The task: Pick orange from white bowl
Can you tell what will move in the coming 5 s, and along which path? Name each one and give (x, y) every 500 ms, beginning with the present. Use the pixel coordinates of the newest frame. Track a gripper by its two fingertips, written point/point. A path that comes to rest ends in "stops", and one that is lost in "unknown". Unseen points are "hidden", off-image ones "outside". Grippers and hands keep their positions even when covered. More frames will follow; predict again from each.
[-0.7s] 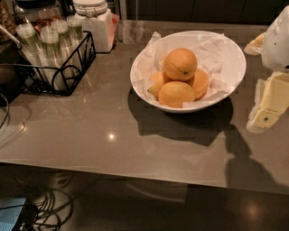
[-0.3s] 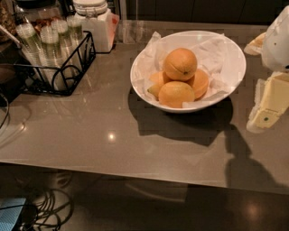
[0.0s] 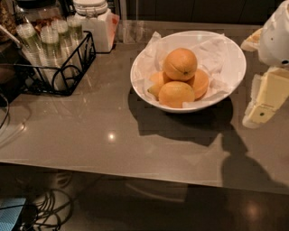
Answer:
robot gripper: (249, 124)/(242, 47) (207, 96)/(200, 30) (188, 81)/(179, 19) (179, 72)/(167, 12) (171, 64)/(156, 5) (179, 64)/(164, 6) (194, 68)/(180, 11) (194, 75)/(183, 21) (181, 79)/(172, 34) (172, 79)/(165, 46) (176, 77)/(168, 45)

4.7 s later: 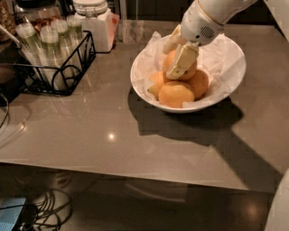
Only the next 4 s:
orange: (180, 64) (180, 64) (180, 65) (180, 65) (180, 65) (180, 64) (178, 63) (177, 62) (175, 61)
robot gripper: (171, 77)/(165, 51) (179, 77)/(169, 43) (187, 76)/(173, 34) (193, 77)/(177, 29) (193, 80)/(178, 33) (189, 78)/(177, 45) (187, 76)/(175, 49) (184, 75)/(173, 48) (182, 74)/(172, 46)

